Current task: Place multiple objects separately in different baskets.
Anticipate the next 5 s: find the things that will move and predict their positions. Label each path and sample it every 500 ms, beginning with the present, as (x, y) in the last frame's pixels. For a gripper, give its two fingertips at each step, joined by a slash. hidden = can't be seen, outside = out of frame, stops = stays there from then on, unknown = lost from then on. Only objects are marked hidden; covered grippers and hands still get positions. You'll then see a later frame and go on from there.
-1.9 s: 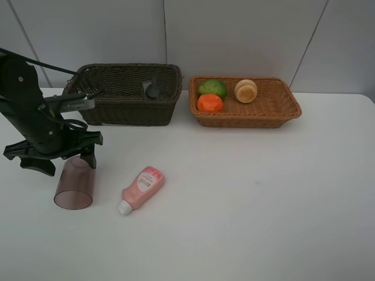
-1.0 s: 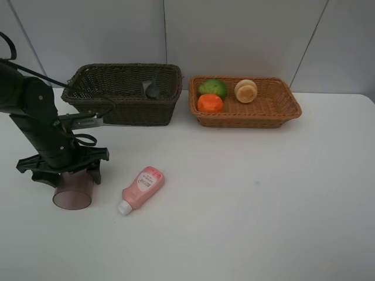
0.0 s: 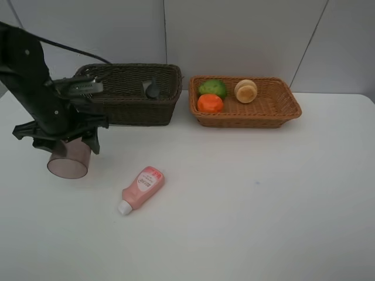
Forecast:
translucent purple cup: (70, 156) (71, 64) (101, 59) (113, 72) (116, 83) (118, 90) (119, 93) hidden hidden hidden hidden
black robot gripper: (62, 155)/(97, 153) (64, 57)/(98, 59) (94, 60)/(118, 60) (108, 78)/(129, 74) (111, 80)/(131, 76) (112, 69)/(133, 66) (99, 81)/(130, 86) (111, 117)/(142, 133) (129, 149)/(158, 172) (133, 165)/(161, 188) (129, 177)/(155, 201)

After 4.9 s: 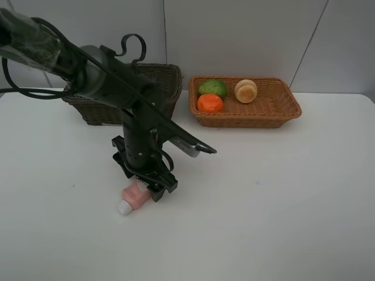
pink bottle with white cap: (142, 189) (140, 188) (134, 175) (111, 123) (88, 71) (96, 64) (91, 70) (97, 79) (101, 97) stops
black robot gripper: (129, 177)/(156, 201) (131, 180)/(151, 199) (125, 168)/(145, 185) (100, 117)/(123, 127) (75, 66)/(100, 70) (89, 66)/(107, 65) (85, 73)/(103, 70) (87, 76)/(108, 72) (67, 68)/(94, 67) (17, 68)/(62, 70) outside

